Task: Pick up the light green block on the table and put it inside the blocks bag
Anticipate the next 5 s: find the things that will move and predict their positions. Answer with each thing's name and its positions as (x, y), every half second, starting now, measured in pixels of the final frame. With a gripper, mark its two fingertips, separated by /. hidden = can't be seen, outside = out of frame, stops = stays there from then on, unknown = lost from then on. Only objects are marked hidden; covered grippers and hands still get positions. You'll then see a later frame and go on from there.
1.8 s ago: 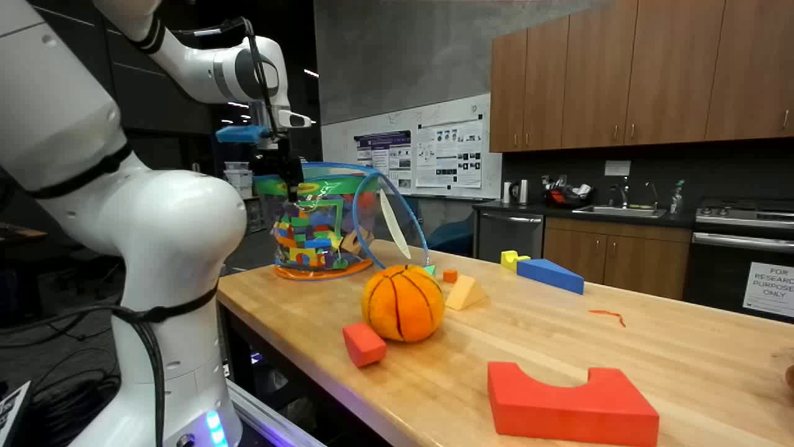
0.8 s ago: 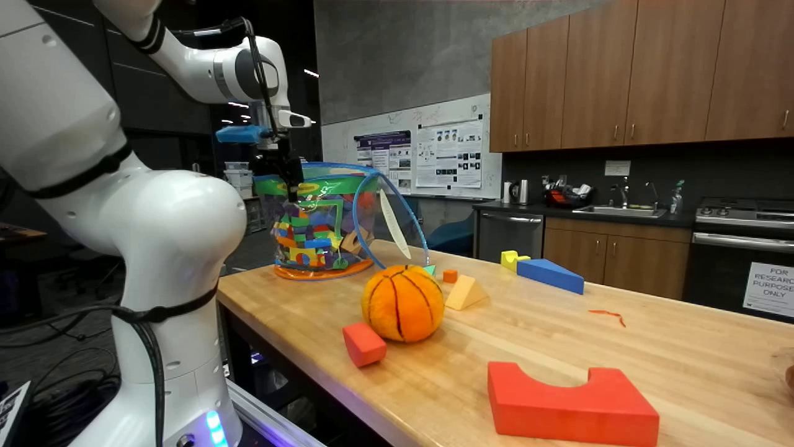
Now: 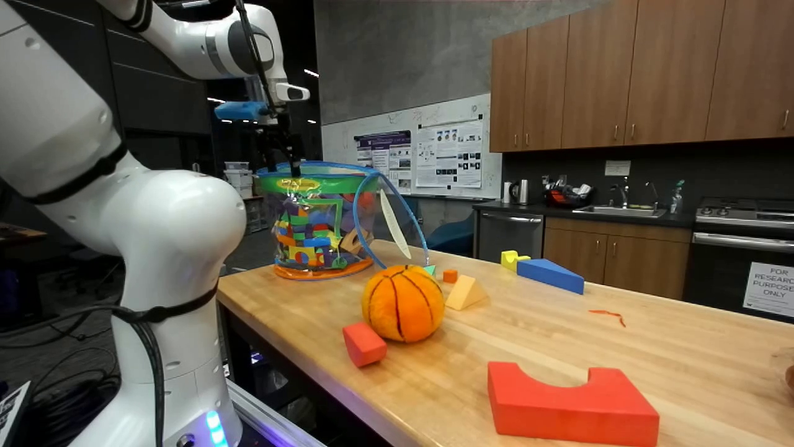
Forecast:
gripper: (296, 177)/(274, 173) (317, 145)/(297, 139) (352, 125)/(335, 116) (393, 127)/(378, 117) (406, 130)/(391, 120) (395, 134)/(384, 123) (406, 132)/(400, 126) (411, 164)/(404, 164) (398, 229)/(392, 229) (400, 234)/(394, 234) (412, 217)/(403, 221)

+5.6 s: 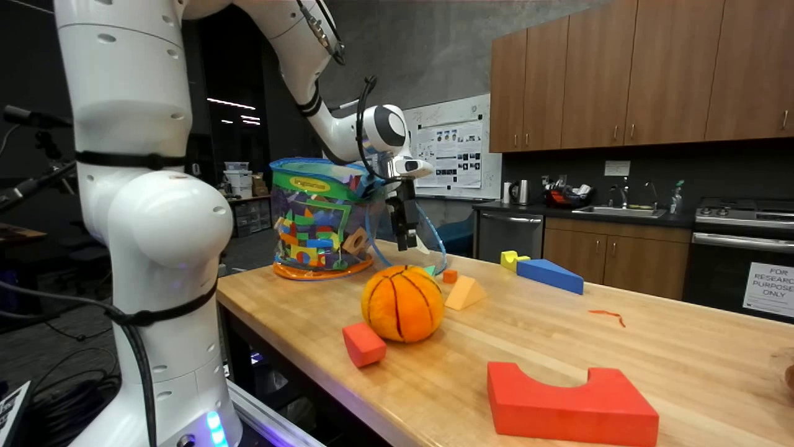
light green block: (428, 273) (428, 273) (428, 273) (428, 273) (428, 273) (429, 273) (431, 274) (435, 272) (442, 251) (448, 231) (439, 186)
clear bag of toy blocks: (340, 220) (345, 219) (350, 217) (349, 218) (348, 218) (352, 217) (354, 216) (353, 218) (355, 220) stops
gripper: (413, 247)/(403, 250) (421, 272)/(412, 275) (423, 277)/(414, 279) (431, 267)/(421, 271) (432, 266)/(421, 270) (435, 274)/(425, 278) (438, 280)/(428, 282) (433, 283)/(428, 283) (438, 283)/(433, 283) (456, 245)/(449, 247) (456, 184)/(448, 190)

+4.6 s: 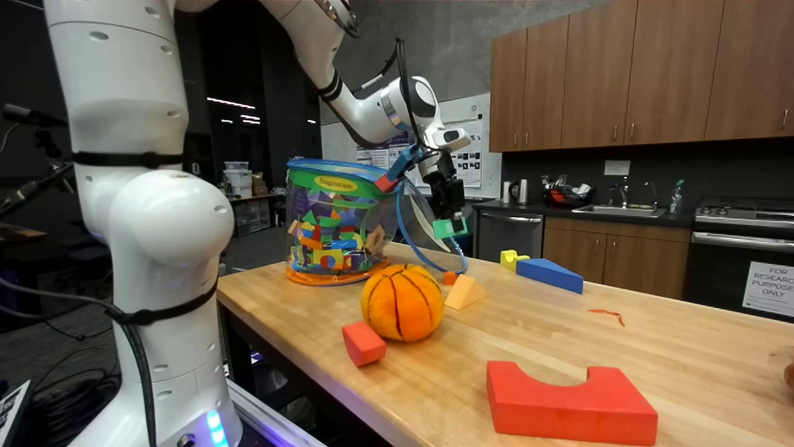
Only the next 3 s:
light green block: (449, 227) (436, 175) (415, 131) (389, 94) (364, 113) (350, 144) (344, 163)
gripper: (459, 232)/(452, 235) (452, 175)/(445, 181) (431, 129)/(424, 137) (400, 95)/(393, 102) (374, 114)/(366, 118) (361, 146)/(353, 149) (355, 171)/(347, 172)

